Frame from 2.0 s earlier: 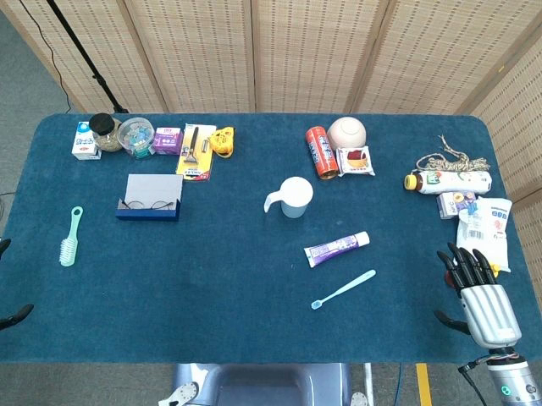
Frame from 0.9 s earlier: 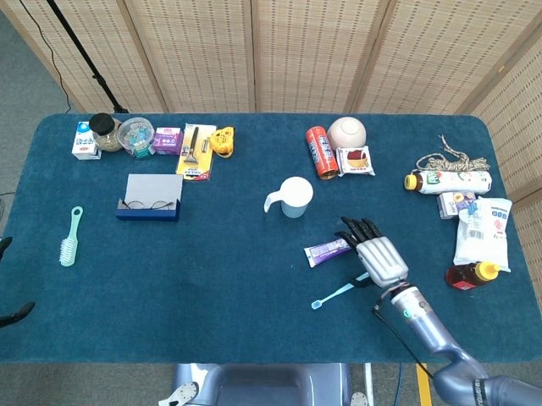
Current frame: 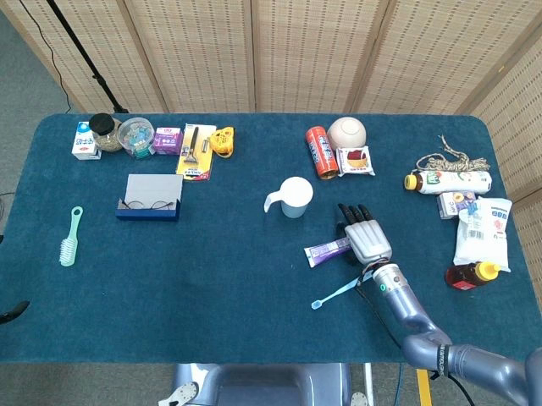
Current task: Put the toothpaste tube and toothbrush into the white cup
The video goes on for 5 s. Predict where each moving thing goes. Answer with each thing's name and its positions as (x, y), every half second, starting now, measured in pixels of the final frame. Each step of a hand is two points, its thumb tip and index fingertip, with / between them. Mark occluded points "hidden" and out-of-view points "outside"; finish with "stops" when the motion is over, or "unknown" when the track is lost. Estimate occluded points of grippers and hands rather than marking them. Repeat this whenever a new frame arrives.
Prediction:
purple toothpaste tube: (336, 249) (336, 247) (352, 232) (351, 213) (329, 196) (308, 181) (293, 182) (287, 184) (285, 186) (294, 191) (306, 197)
right robot hand: (346, 255)/(338, 232) (346, 251)/(342, 233) (360, 239)/(358, 220) (358, 220)/(357, 204) (336, 202)/(336, 186) (313, 186)/(315, 170) (297, 187)/(298, 173) (290, 188)/(292, 174) (289, 189)/(290, 177) (301, 197)/(302, 183) (310, 204)/(314, 187)

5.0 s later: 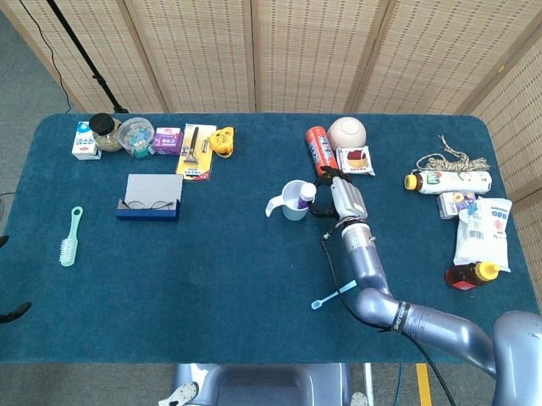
purple toothpaste tube: (306, 197) (299, 198) (290, 197) stops
light blue toothbrush: (344, 289) (344, 289) (344, 289) (344, 289) (344, 289) (344, 289) (344, 289) (344, 289) (343, 290) (341, 276) (341, 244)
right robot hand: (310, 204)/(314, 187) (307, 202)/(307, 185) (319, 203)/(312, 177) (361, 242)/(354, 185) (387, 278)/(374, 241) (379, 286)/(370, 261) (372, 287)/(362, 265) (368, 283)/(361, 267) (366, 284)/(360, 271) (366, 273)/(362, 260) (367, 243)/(366, 232)

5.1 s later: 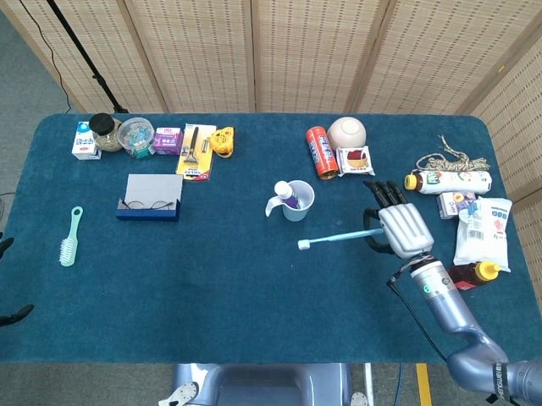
light blue toothbrush: (341, 238) (327, 201) (324, 188) (326, 176) (321, 180) (322, 181) (322, 183) (318, 188) (315, 192) (309, 193) hidden
right robot hand: (368, 238)/(367, 227) (351, 211)/(353, 201) (352, 196)/(350, 185) (353, 184)/(347, 173) (347, 187)/(341, 175) (345, 187)/(339, 176) (343, 188)/(336, 178) (339, 190)/(330, 182) (337, 192)/(326, 186) (325, 189)/(311, 187) (316, 188)/(275, 162)

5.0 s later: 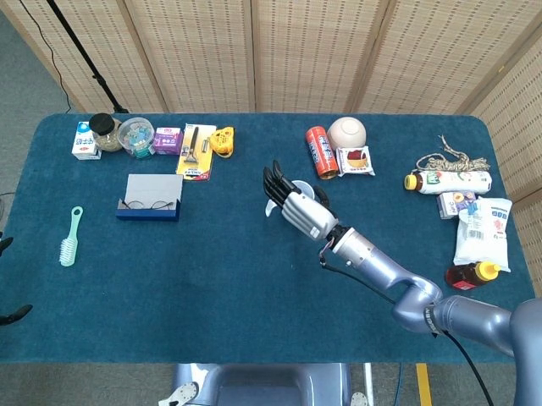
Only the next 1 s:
right robot hand: (316, 188)/(275, 162) (341, 170)/(312, 126) (399, 200)/(394, 140)

